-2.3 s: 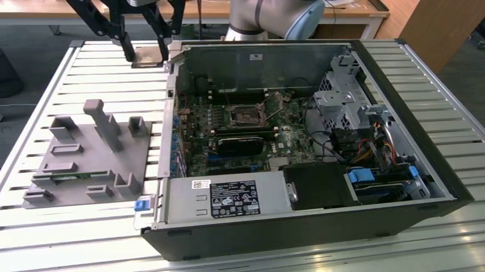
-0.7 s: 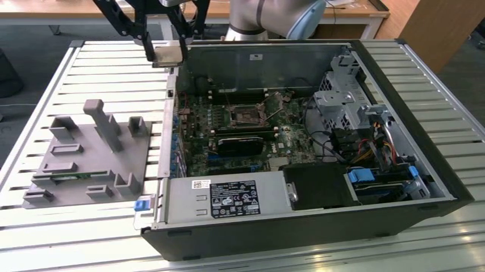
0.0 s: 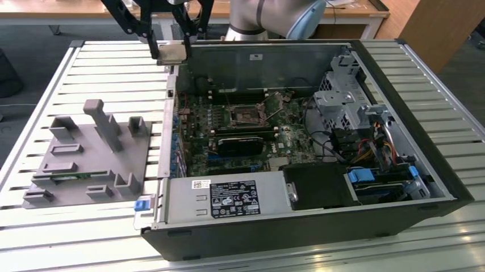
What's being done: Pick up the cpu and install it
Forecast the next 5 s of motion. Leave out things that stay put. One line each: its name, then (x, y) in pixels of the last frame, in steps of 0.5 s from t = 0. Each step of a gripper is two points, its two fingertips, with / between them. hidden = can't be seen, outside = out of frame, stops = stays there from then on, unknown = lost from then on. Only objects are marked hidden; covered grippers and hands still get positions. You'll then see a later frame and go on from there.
square silver CPU: (172, 54) (176, 52) (181, 50) (187, 50) (192, 50) (195, 50) (200, 50) (205, 49) (209, 49) (216, 49) (223, 49)
gripper: (188, 63)/(160, 64) (190, 60)/(163, 61) (195, 59)/(168, 60) (200, 59)/(173, 60) (206, 59)/(179, 59) (210, 59)/(183, 59) (214, 58)/(187, 59) (217, 58)/(190, 59) (222, 57)/(195, 58) (229, 56)/(202, 57) (235, 56)/(209, 57)

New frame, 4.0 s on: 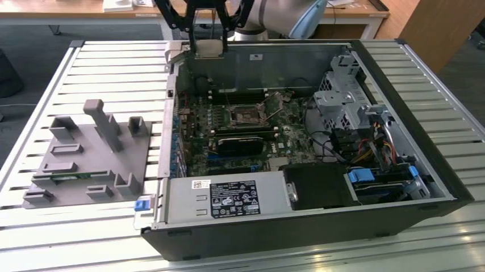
square silver CPU: (209, 49) (216, 49) (223, 49) (230, 48) (235, 48) (239, 48) (243, 48) (248, 48) (253, 47) (259, 47) (264, 46)
gripper: (222, 57)/(195, 58) (229, 56)/(202, 57) (235, 56)/(209, 57) (242, 56)/(216, 57) (247, 56)/(222, 57) (251, 55)/(226, 56) (255, 55)/(230, 56) (259, 55)/(234, 56) (263, 55)/(239, 56) (270, 54)/(245, 55) (275, 53)/(250, 54)

